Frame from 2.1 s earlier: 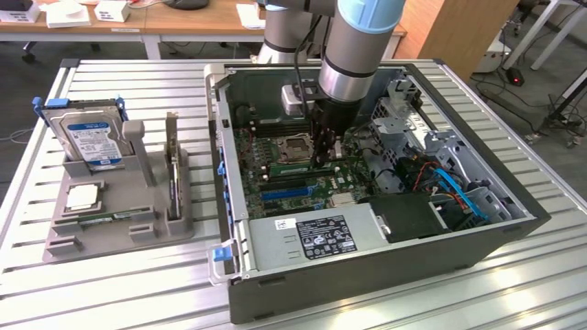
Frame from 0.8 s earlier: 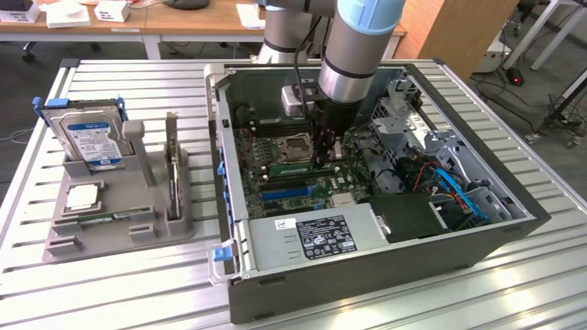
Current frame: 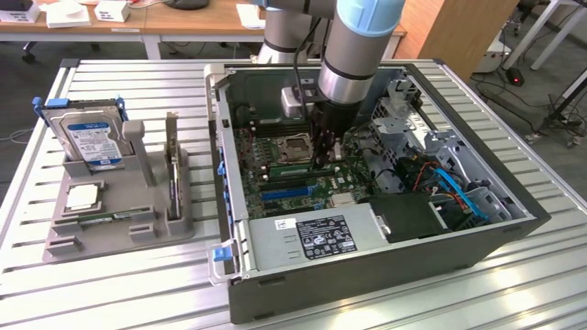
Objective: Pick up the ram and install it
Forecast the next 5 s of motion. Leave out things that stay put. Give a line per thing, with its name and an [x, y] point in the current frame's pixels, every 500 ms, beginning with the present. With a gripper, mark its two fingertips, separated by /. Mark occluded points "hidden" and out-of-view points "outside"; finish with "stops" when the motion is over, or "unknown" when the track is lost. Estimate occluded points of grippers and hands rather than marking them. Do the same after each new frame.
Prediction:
gripper: [318, 186]/[318, 186] [318, 186]/[318, 186] [318, 186]/[318, 186] [318, 183]/[318, 189] [318, 183]/[318, 189] [318, 183]/[318, 189] [318, 182]/[319, 189] [318, 179]/[319, 185] [319, 175]/[320, 182] [320, 172]/[320, 178] [320, 169]/[321, 175]

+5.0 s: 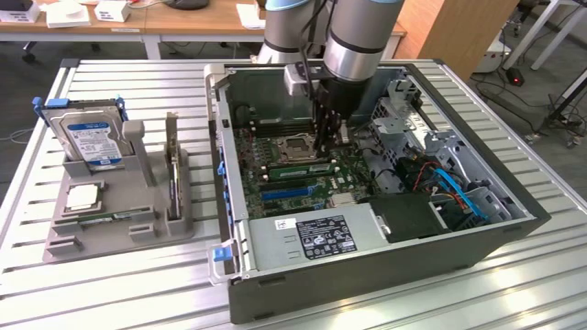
gripper: [320, 169]/[321, 175] [320, 167]/[321, 173] [321, 164]/[322, 170] [321, 164]/[322, 170] [321, 164]/[322, 170] [321, 164]/[322, 170] [321, 167]/[321, 167] [321, 167]/[321, 167] [322, 167]/[322, 167] [327, 167]/[327, 167] [334, 167]/[334, 167]

